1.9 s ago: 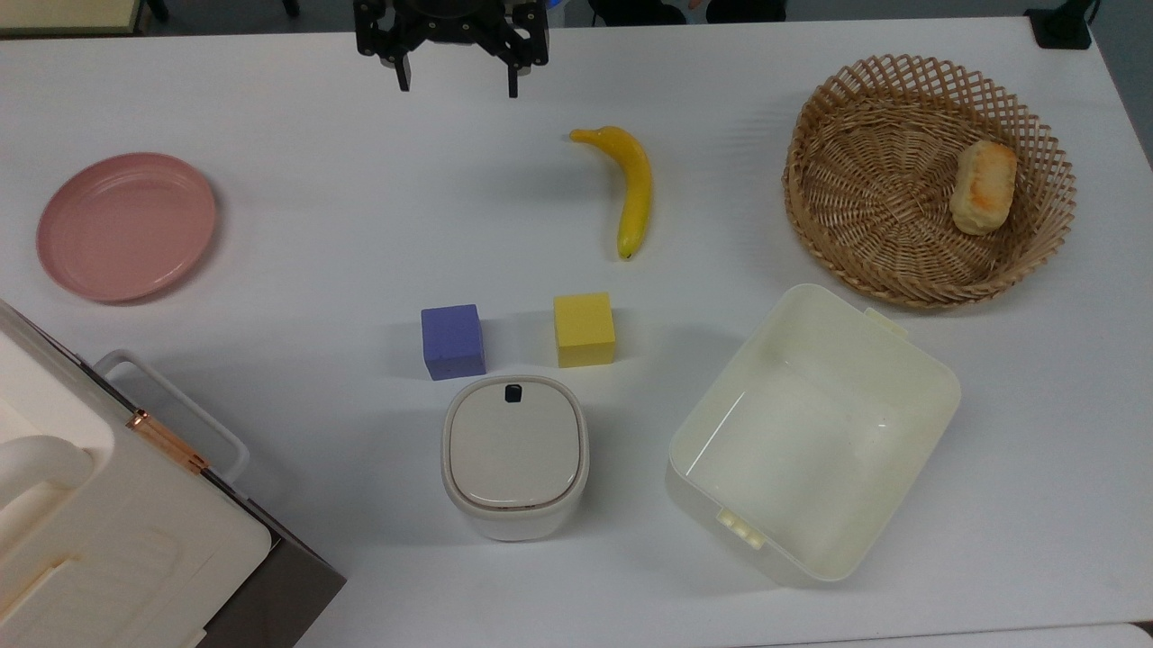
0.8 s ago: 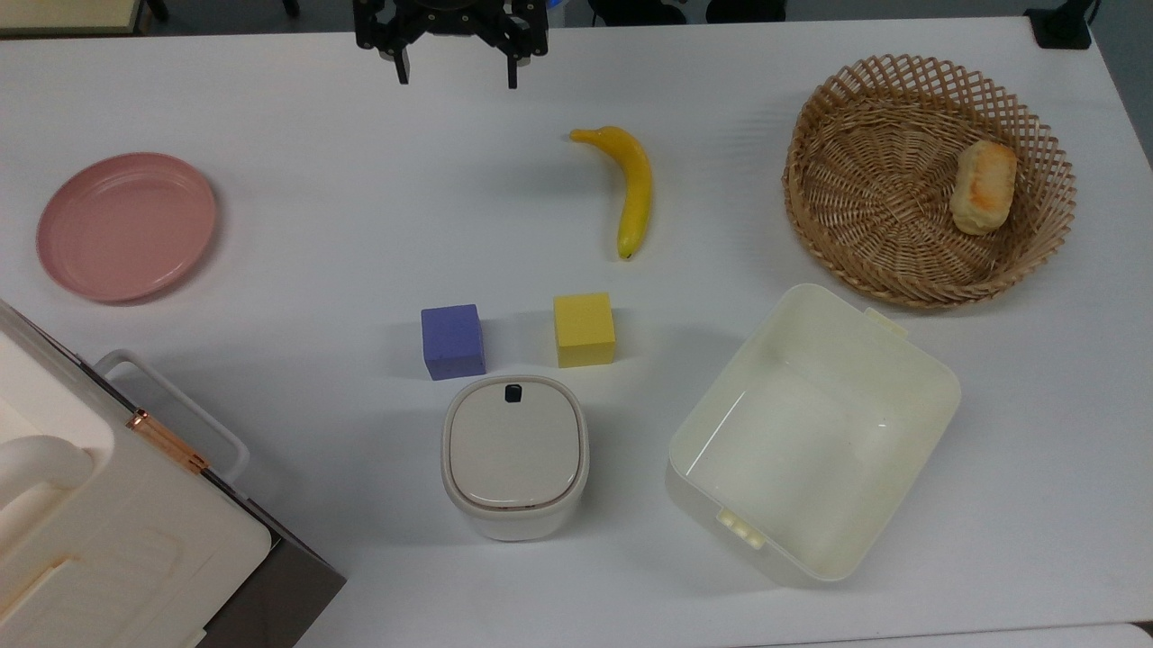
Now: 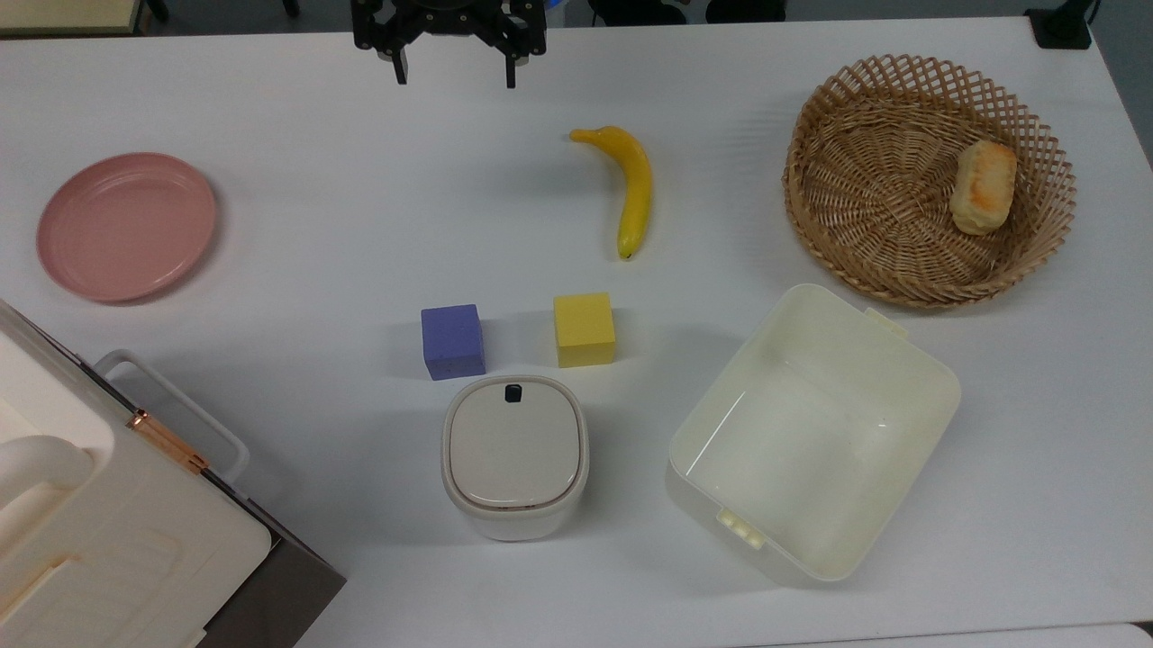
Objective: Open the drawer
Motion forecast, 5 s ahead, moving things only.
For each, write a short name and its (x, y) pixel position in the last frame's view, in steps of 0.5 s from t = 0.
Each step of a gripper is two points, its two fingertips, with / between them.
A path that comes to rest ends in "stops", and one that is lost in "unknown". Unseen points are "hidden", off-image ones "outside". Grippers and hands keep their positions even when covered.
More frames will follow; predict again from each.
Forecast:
gripper: (408, 77)/(507, 81) (409, 78)/(508, 81) (409, 77)/(508, 80) (389, 101)/(483, 75) (363, 137)/(439, 87) (272, 216)/(354, 176) (171, 325)/(253, 291) (168, 373)/(237, 341) (180, 392)/(232, 366) (155, 394)/(208, 370) (167, 393)/(180, 388)

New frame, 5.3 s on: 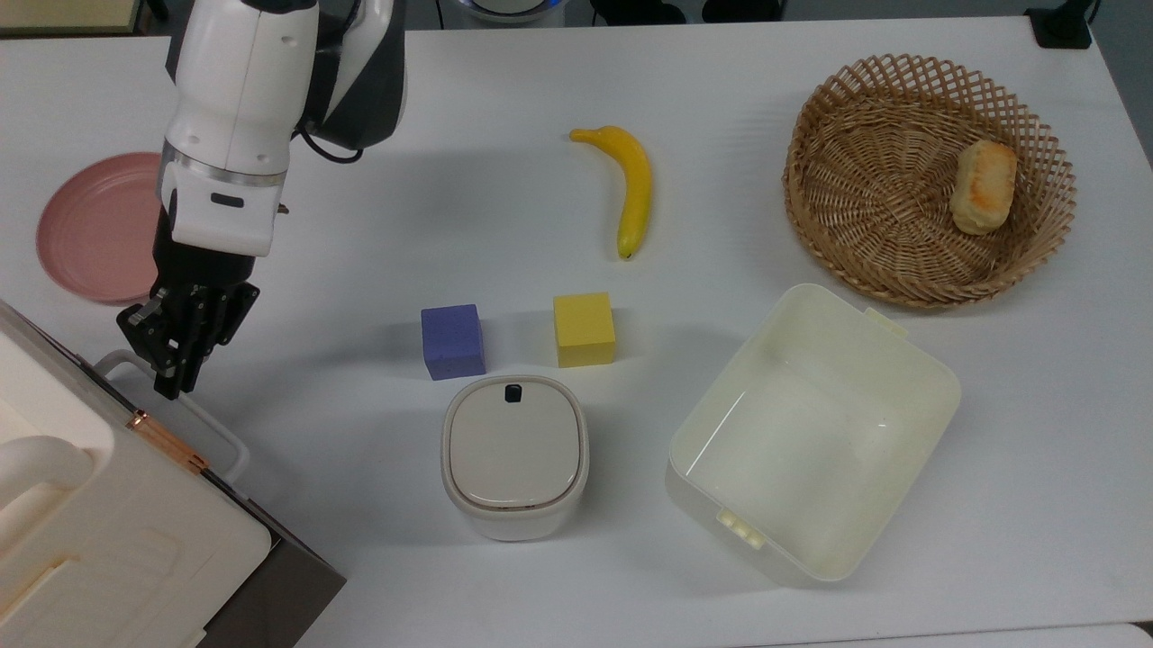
wooden drawer with white handle: (90, 479) (90, 479) (92, 477) (92, 477) (122, 450) (162, 413) (192, 385) stops
gripper: (167, 393)/(180, 388) (165, 399)/(188, 388) (168, 397)/(182, 392) (168, 397)/(181, 392) (187, 378)/(200, 372) (232, 328)/(244, 323) (265, 296)/(276, 291) (249, 292)/(298, 275) (351, 240)/(415, 226) (419, 131)/(500, 126) (430, 71)/(529, 72)

